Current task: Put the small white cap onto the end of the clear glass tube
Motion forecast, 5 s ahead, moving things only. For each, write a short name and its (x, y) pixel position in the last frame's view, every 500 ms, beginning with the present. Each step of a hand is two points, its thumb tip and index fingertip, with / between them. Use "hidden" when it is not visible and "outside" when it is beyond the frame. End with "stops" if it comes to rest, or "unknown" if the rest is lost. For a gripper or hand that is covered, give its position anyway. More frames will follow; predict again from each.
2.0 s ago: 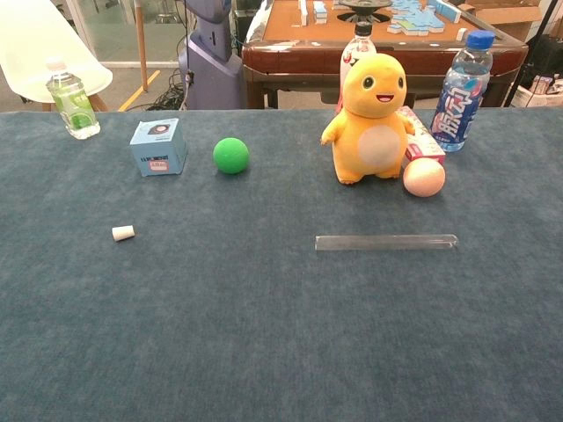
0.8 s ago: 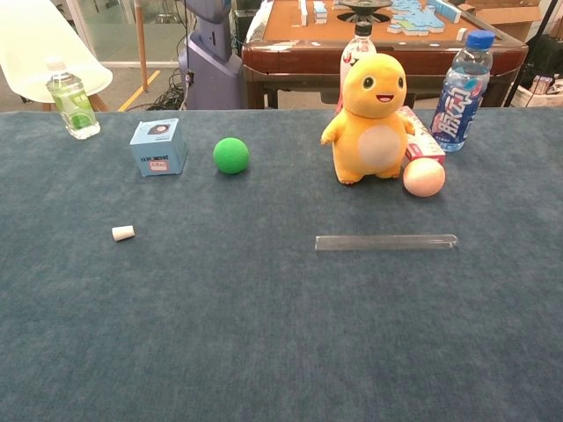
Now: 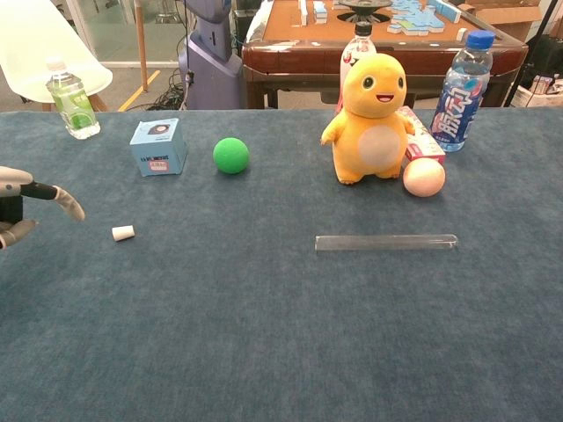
small white cap: (123, 233) (123, 233) (123, 233) (131, 231) (137, 224) stops
left hand: (37, 222)/(83, 218) (61, 236)/(104, 233) (72, 237)/(114, 237) (86, 230)/(122, 234) (90, 219)/(131, 213) (100, 207)/(132, 183) (128, 218)/(143, 202) (135, 223)/(147, 210) (136, 225)/(145, 214) (137, 226)/(144, 216) (137, 228)/(142, 219)

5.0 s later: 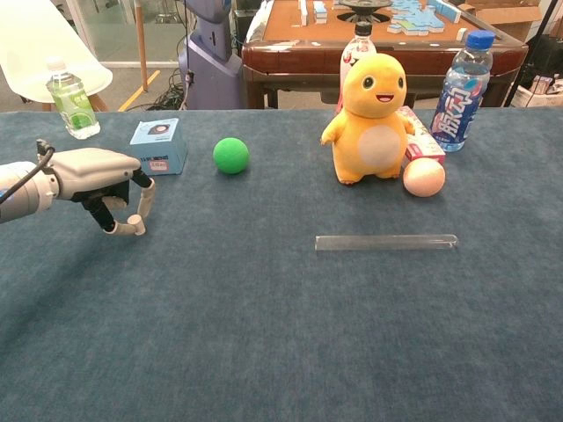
small white cap: (136, 225) (139, 211) (108, 186) (94, 195) (90, 202) (88, 205) (89, 206) (90, 203) (87, 167) (91, 87) (107, 82)
clear glass tube: (386, 242) (386, 242) (386, 242) (386, 242) (386, 242) (386, 242) (386, 242) (388, 242) (365, 218) (287, 173) (236, 161)
left hand: (137, 228)/(142, 219) (140, 214)/(144, 204) (106, 190)/(113, 178) (91, 198)/(99, 185) (87, 206)/(95, 193) (86, 208)/(94, 196) (87, 210)/(95, 197) (87, 207)/(95, 193) (84, 171)/(91, 158) (85, 88)/(92, 76) (100, 84)/(109, 71)
right hand: outside outside (534, 187)/(484, 91) (447, 214)/(418, 162) (392, 241)/(378, 210) (372, 247)/(366, 226) (370, 252)/(367, 234) (371, 253)/(372, 236) (349, 225)/(355, 209) (273, 181)/(281, 165) (222, 170)/(233, 154)

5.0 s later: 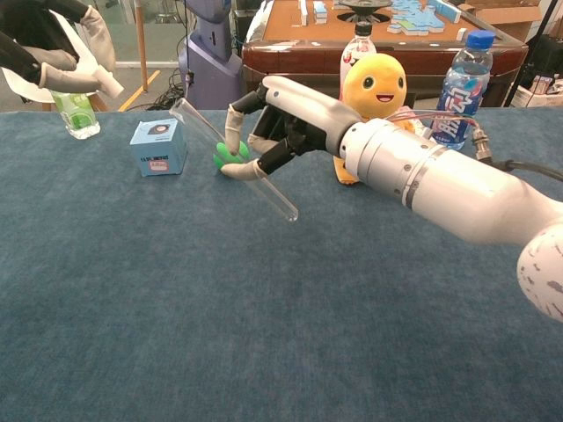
small white cap: (107, 82) (127, 87) (139, 93) (141, 95) (143, 98) (146, 98) (148, 98) (148, 101) (175, 131) (240, 183) (271, 217)
clear glass tube: (236, 161) (228, 163) (220, 164) (217, 165) (215, 166) (215, 163) (214, 162) (217, 162) (249, 172) (317, 196) (345, 216)
left hand: (100, 84)/(109, 71) (120, 90)/(128, 76) (133, 97)/(141, 83) (137, 100)/(142, 85) (139, 101)/(146, 86) (142, 102)/(149, 86) (145, 102)/(152, 86) (146, 108)/(164, 87) (132, 118)/(177, 37) (105, 127)/(146, 50) (94, 142)/(137, 66)
right hand: (222, 170)/(233, 154) (213, 171)/(225, 155) (204, 171)/(216, 157) (202, 171)/(214, 158) (198, 172)/(211, 158) (197, 169)/(209, 155) (196, 166)/(208, 151) (198, 165)/(211, 151) (232, 178)/(242, 163) (299, 204)/(304, 189) (326, 225)/(327, 206)

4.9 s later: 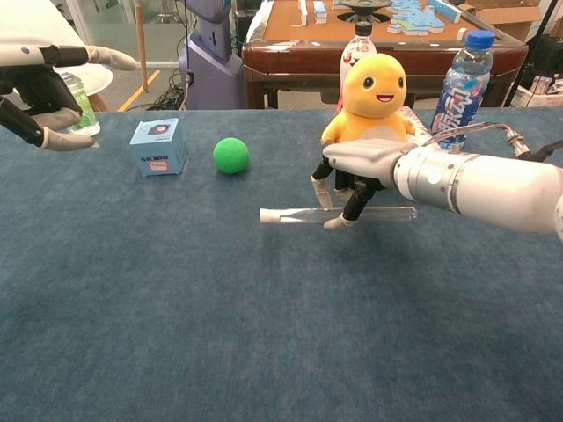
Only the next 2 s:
small white cap: (270, 215) (275, 225) (278, 230) stops
left hand: (94, 142)/(137, 66) (93, 144)/(134, 68) (68, 149)/(107, 74) outside outside
right hand: (325, 225)/(329, 209) (330, 223)/(320, 195) (363, 190)/(343, 148) outside outside

